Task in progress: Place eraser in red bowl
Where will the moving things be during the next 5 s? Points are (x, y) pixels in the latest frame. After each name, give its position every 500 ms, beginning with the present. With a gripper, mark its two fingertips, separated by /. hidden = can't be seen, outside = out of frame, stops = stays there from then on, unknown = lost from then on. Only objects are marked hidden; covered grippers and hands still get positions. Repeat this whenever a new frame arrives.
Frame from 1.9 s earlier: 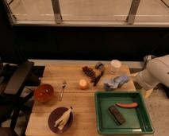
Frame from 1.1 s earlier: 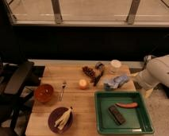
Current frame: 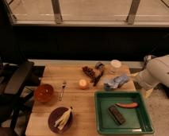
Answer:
dark rectangular eraser: (117, 115) (117, 115) (117, 115) (117, 115) (117, 115) (117, 115) (117, 115) (117, 115) (117, 115) (116, 112) (115, 110)
robot's right gripper: (142, 97)/(128, 79) (140, 97)/(125, 79) (127, 106)/(115, 87) (122, 116)/(117, 95) (121, 116)/(117, 96) (120, 118)/(117, 100) (122, 123)/(119, 105) (122, 127)/(119, 108) (121, 129)/(118, 111) (119, 125)/(117, 117) (119, 116)/(119, 115)

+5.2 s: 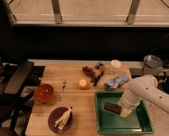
dark rectangular eraser: (114, 108) (110, 105) (105, 101) (99, 98) (92, 95) (83, 93) (73, 93) (70, 92) (60, 88) (51, 85) (49, 86)
robot's right gripper: (120, 111)/(120, 109) (118, 99)/(117, 97) (109, 99)/(108, 98) (111, 100)/(110, 98) (107, 96)/(107, 95) (89, 93)/(88, 92) (80, 92)/(79, 91) (78, 91)/(77, 90) (66, 84)/(65, 84) (57, 83)/(56, 83) (54, 88)/(49, 82)

